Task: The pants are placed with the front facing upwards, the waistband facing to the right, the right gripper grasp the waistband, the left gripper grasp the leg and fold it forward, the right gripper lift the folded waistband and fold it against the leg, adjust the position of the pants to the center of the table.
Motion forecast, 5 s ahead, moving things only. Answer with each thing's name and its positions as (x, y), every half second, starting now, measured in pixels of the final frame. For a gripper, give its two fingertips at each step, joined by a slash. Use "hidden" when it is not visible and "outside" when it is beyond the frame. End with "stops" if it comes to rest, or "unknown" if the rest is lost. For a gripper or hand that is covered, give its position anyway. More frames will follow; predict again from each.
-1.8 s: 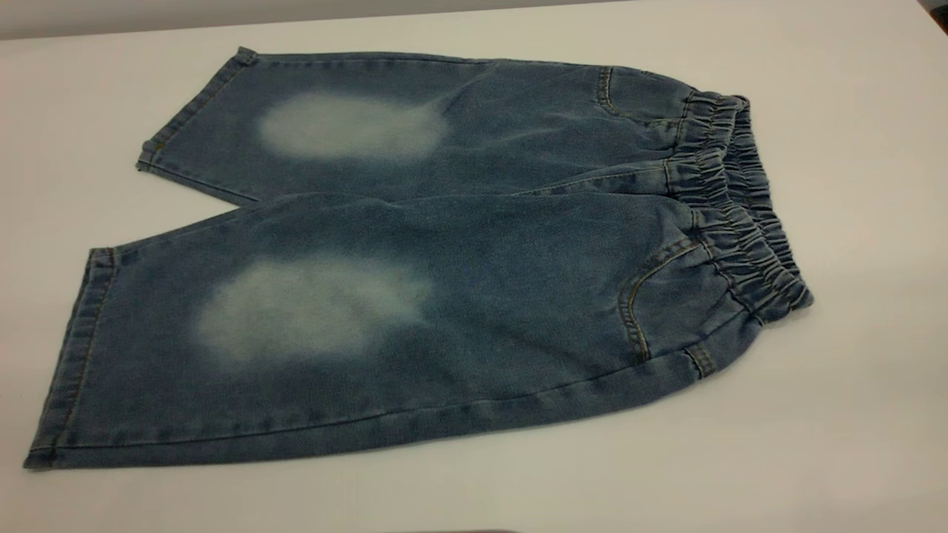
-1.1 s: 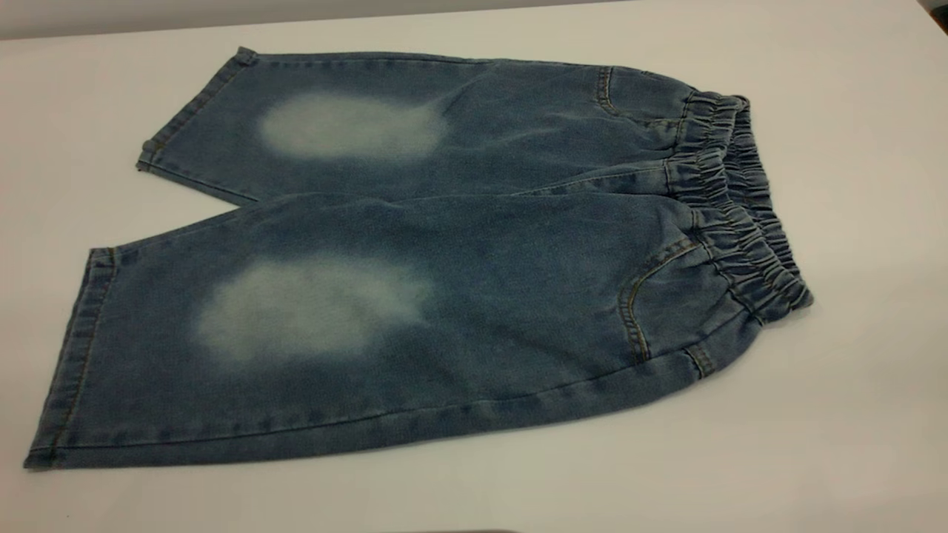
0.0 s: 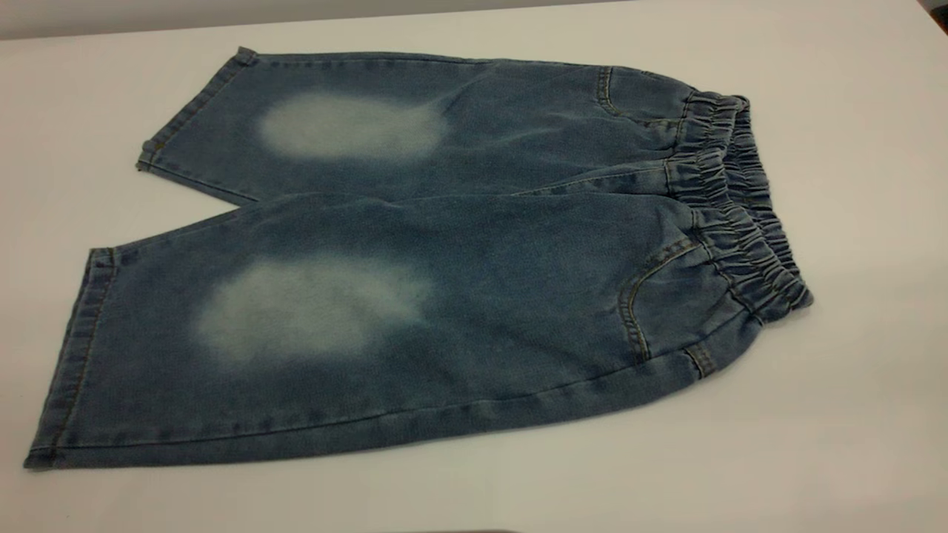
left gripper: outside outside outside (69, 89)/(3, 95) (134, 99)/(67, 102) (197, 108)/(129, 109) (197, 104)/(129, 107) (167, 142)/(109, 134) (125, 265)/(80, 247) (88, 420)/(54, 397) (86, 477)/(61, 456)
right gripper: outside outside outside (829, 276)/(932, 313) (787, 279)/(874, 320) (746, 282)/(816, 327) (715, 270)/(778, 317) (709, 268)/(742, 296) (713, 268)/(730, 284) stops

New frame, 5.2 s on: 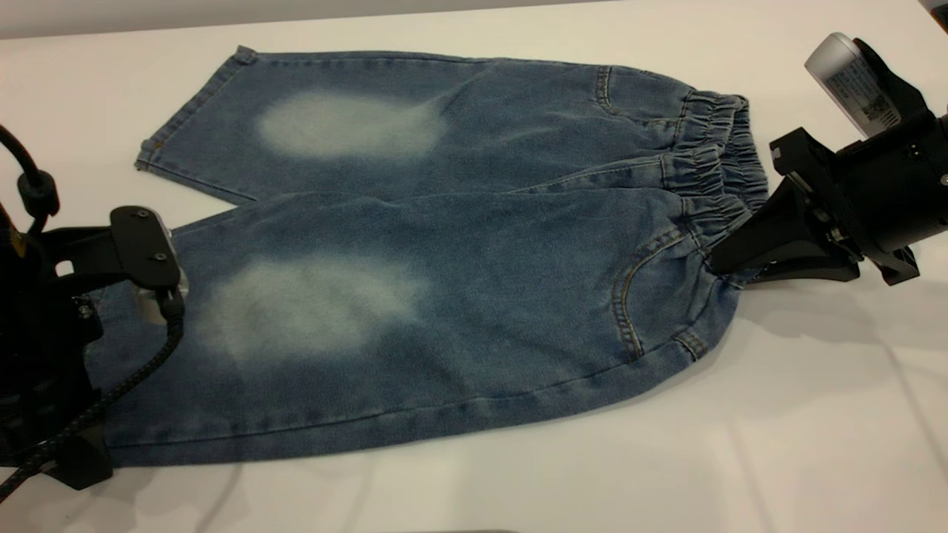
blue denim pants: (404, 256) (404, 255) (406, 250) (444, 230) (494, 204) (545, 177) (548, 166) (551, 168) (548, 161) stops
left gripper: (93, 478)/(71, 459) (82, 450)/(67, 452) (71, 376)/(62, 385) (12, 208)/(10, 225) (96, 122)/(92, 135) (213, 59)/(204, 65) (279, 56)/(267, 64) (309, 62)/(276, 76) (325, 54)/(292, 47) (316, 26)/(290, 19) (318, 27)/(293, 19)
right gripper: (709, 264)/(727, 280) (700, 255)/(719, 273) (702, 235)/(718, 253) (780, 245)/(792, 263) (806, 196)/(816, 215) (818, 134)/(827, 155) (819, 114)/(828, 139) (815, 105)/(821, 142) (781, 42)/(801, 143) (762, 154)/(810, 245) (784, 169)/(841, 264)

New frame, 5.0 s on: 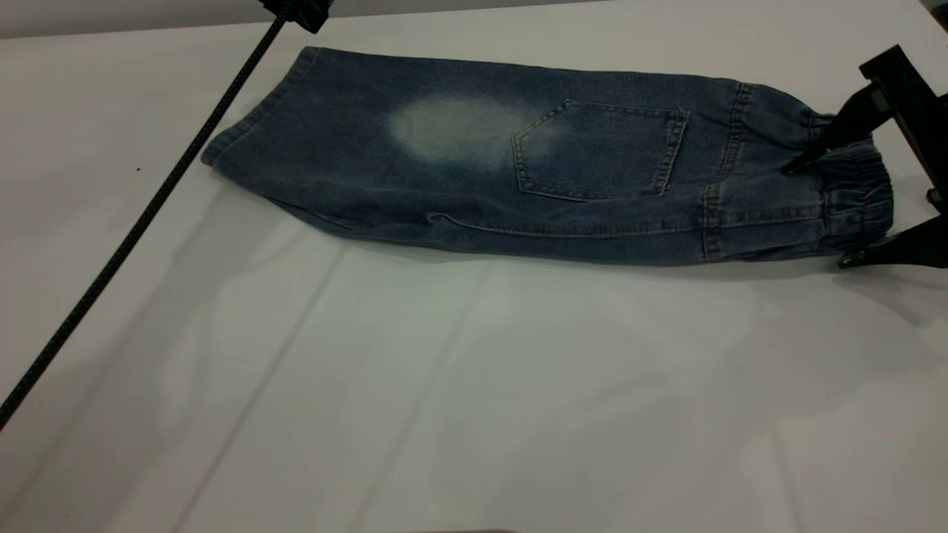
blue denim pants: (548, 160) (532, 153) (510, 144) (517, 143) (519, 154) (494, 160) (479, 162) (472, 161) (465, 160) (452, 166) (444, 169)
left gripper: (318, 27)/(293, 19) (384, 63)/(362, 58) (508, 134)/(488, 137) (593, 179)/(573, 188) (540, 151)/(522, 160) (432, 188)/(416, 199) outside outside outside outside outside
right gripper: (784, 169)/(841, 264) (793, 125)/(827, 184) (787, 76)/(801, 98) outside outside outside outside outside (364, 21)/(373, 38) (295, 66)/(357, 87) (269, 71)/(368, 86)

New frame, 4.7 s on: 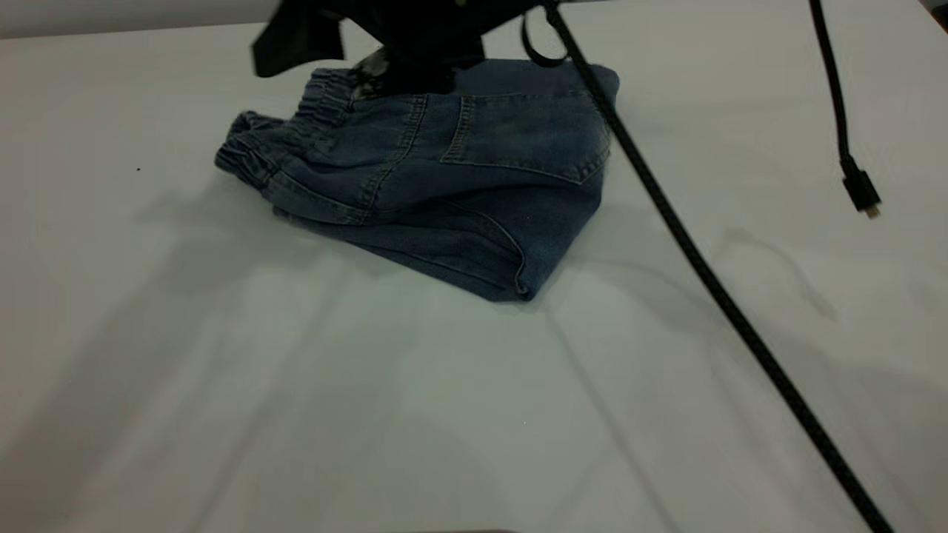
blue denim pants: (444, 169) (444, 169) (443, 175) (442, 181) (449, 188) (465, 197) stops
right gripper: (261, 65)/(355, 89) (277, 78)/(377, 87) (310, 130)/(402, 142) (344, 183)/(427, 198) (368, 217)/(449, 221) (381, 230)/(467, 209) outside outside outside outside outside

